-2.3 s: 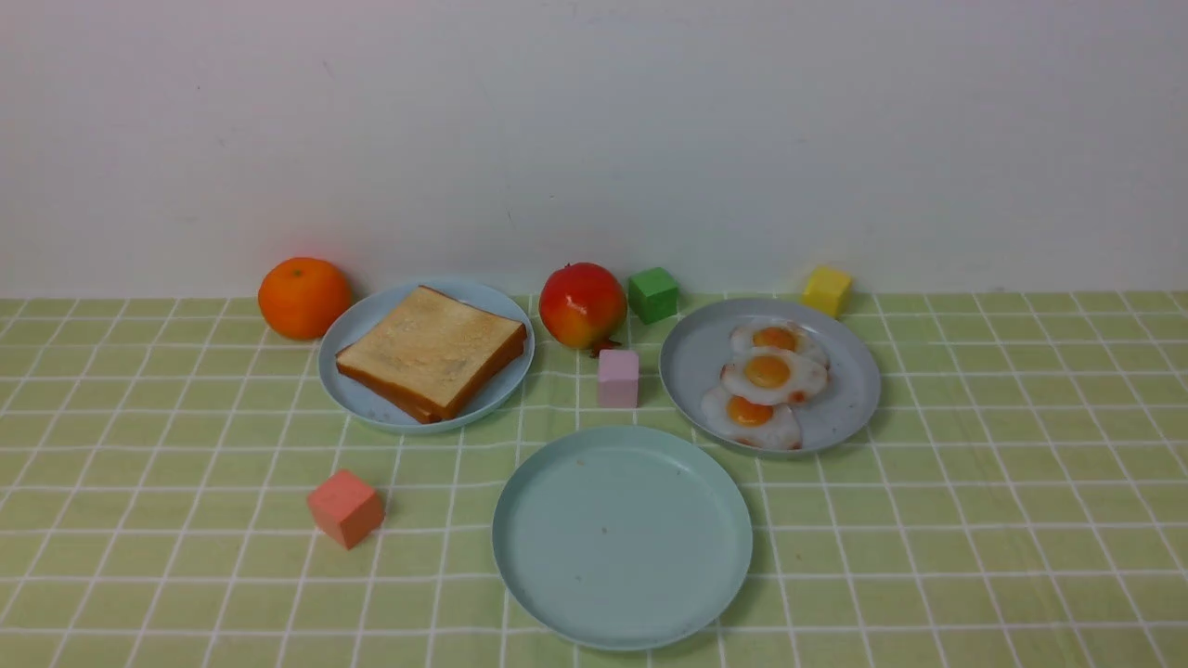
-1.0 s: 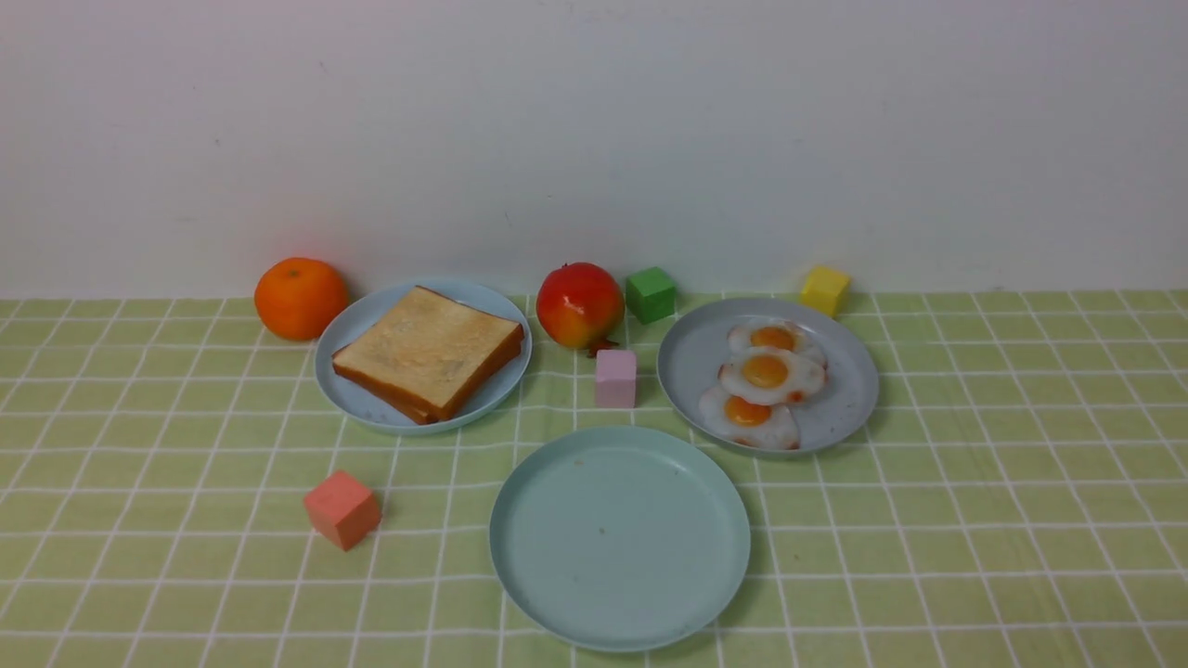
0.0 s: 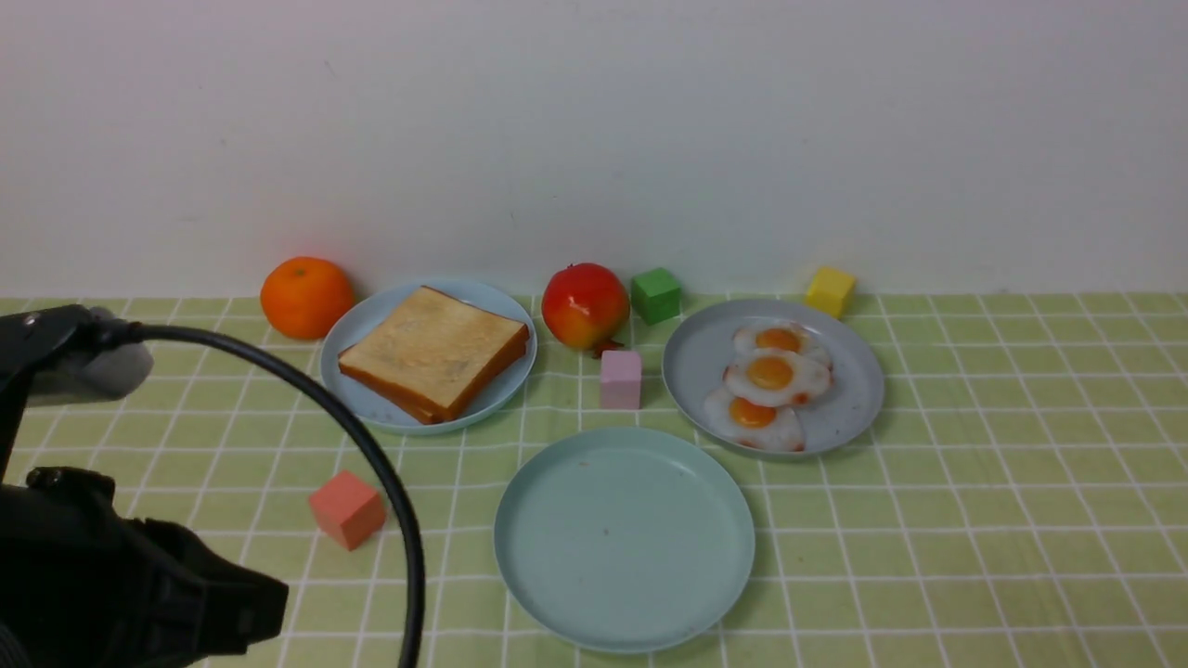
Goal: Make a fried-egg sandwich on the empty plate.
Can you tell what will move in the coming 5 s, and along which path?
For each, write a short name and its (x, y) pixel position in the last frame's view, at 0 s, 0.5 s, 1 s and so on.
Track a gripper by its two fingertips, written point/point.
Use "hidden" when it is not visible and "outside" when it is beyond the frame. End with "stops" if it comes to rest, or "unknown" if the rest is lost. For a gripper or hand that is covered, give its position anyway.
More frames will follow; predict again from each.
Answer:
toast slice: (431, 347) (431, 347) (431, 347) (431, 347) (428, 322) (426, 298) (566, 430) (620, 521) (626, 541) stops
robot's left gripper: (268, 608)/(268, 608) (409, 441)/(409, 441) (463, 329)/(472, 333) (463, 346)/(506, 375) (464, 361)/(493, 380) (463, 303)/(467, 306) (620, 445)/(624, 449) (661, 542)/(665, 548) (646, 499)/(702, 550) (527, 310)/(528, 310) (277, 466)/(277, 466)
robot's right gripper: outside outside outside outside outside outside outside outside outside (976, 422)/(1006, 429) (840, 361)/(871, 378)

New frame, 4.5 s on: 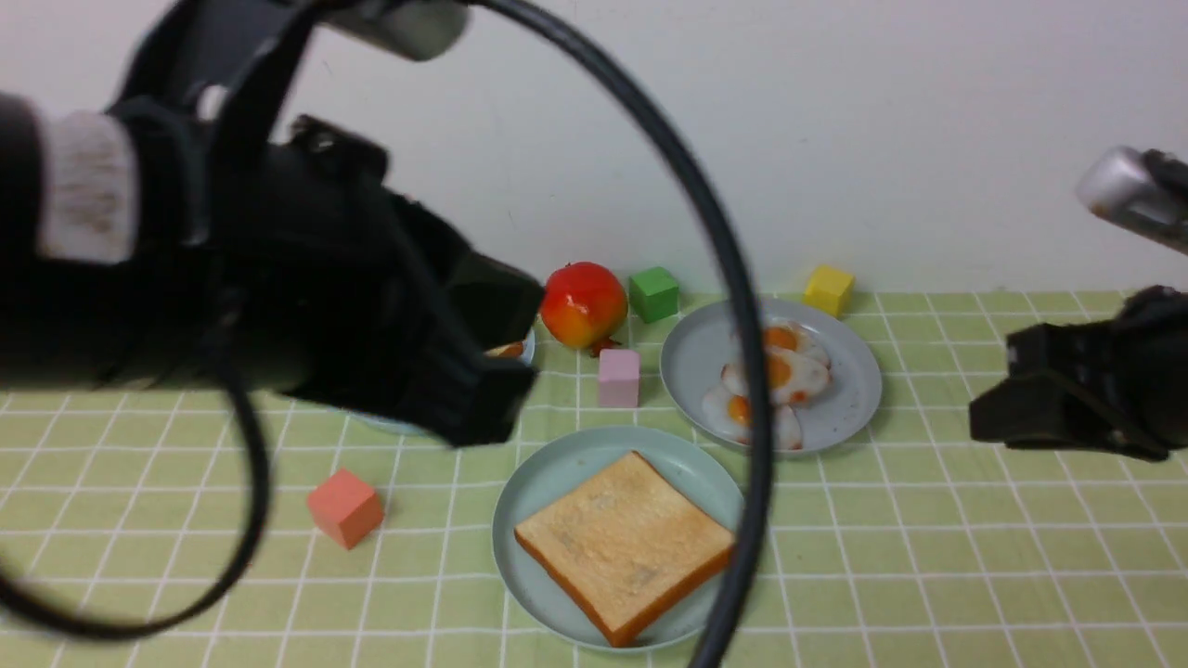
fried egg: (772, 375) (772, 375) (772, 375) (772, 375) (772, 375) (771, 364) (770, 345) (702, 423) (634, 501) (609, 535) (611, 536)
robot's left gripper: (527, 310)/(528, 310) (277, 466)/(277, 466) (293, 478)/(293, 478) (293, 476)/(293, 476) (296, 457)/(296, 457) (296, 457)/(297, 458) (294, 474)/(294, 474) (302, 479)/(302, 480) (290, 490)/(291, 491) (288, 509)/(290, 511) (418, 456)/(419, 456)
robot's right gripper: (976, 422)/(1006, 429) (840, 361)/(871, 378) (806, 355)/(844, 385) (801, 354)/(838, 383) (788, 355)/(825, 382) (802, 363)/(817, 374) (802, 308)/(809, 313) (675, 466)/(684, 470) (629, 483)/(642, 488) (715, 459)/(750, 464) (1004, 385)/(1005, 385)

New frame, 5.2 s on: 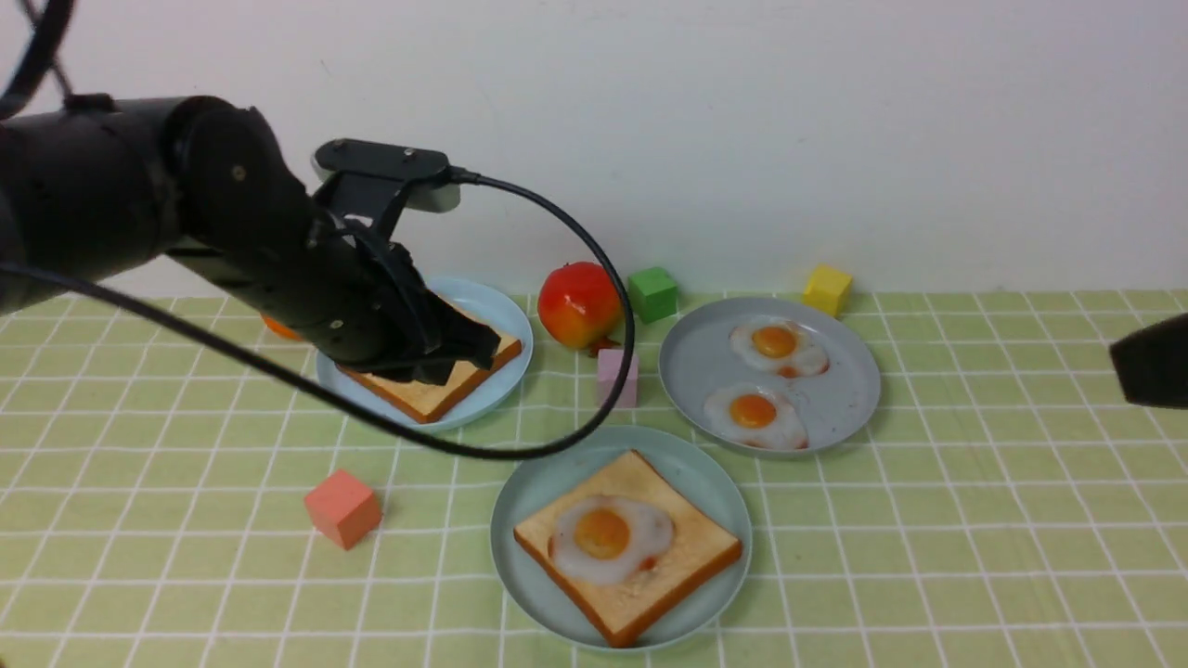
toast slice: (431, 354) (431, 354) (429, 332) (428, 304) (541, 408) (617, 500) (620, 515) (623, 524) stops
robot's left gripper: (443, 374)/(444, 374) (434, 348)/(475, 372) (443, 375)/(479, 401) (451, 362)/(453, 364) (569, 421)/(573, 424) (642, 516)/(645, 519) (643, 532)/(654, 542) (639, 540)/(681, 573) (460, 310)/(460, 310) (206, 637)/(206, 637) outside
robot's right gripper: (1113, 368)/(1114, 367) outside (1126, 540)/(1127, 539) (1105, 545)/(1106, 544) outside outside outside outside outside outside outside

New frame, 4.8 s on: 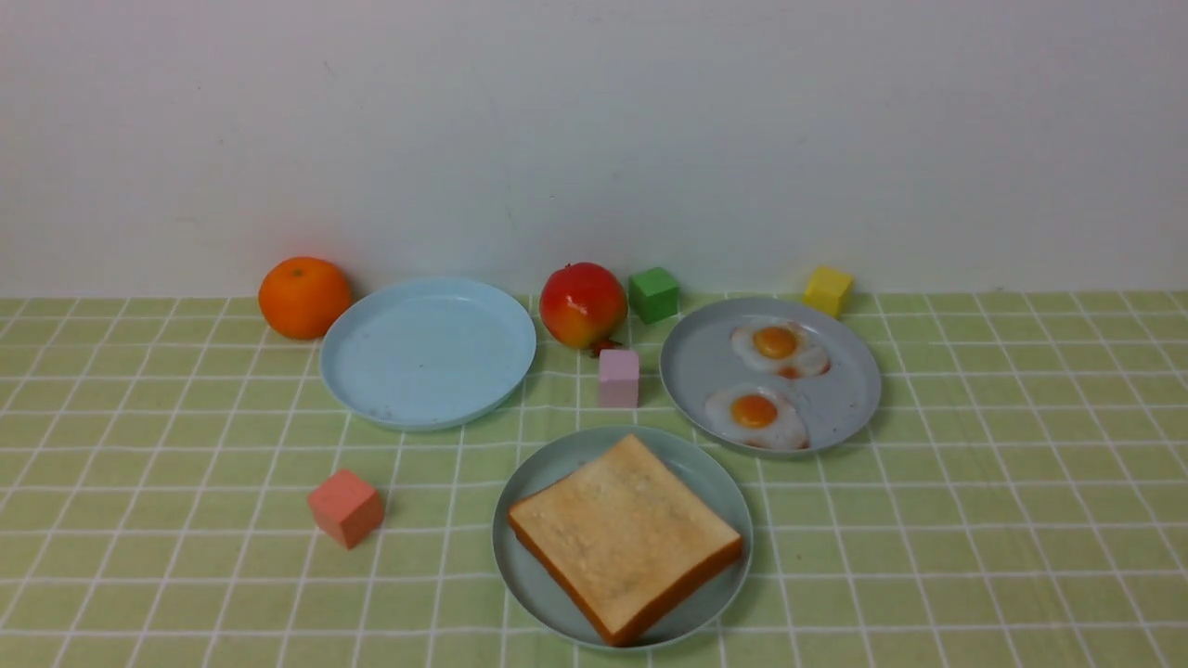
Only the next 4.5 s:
robot's left gripper: outside outside outside outside outside outside (44, 601)/(45, 601) outside stops

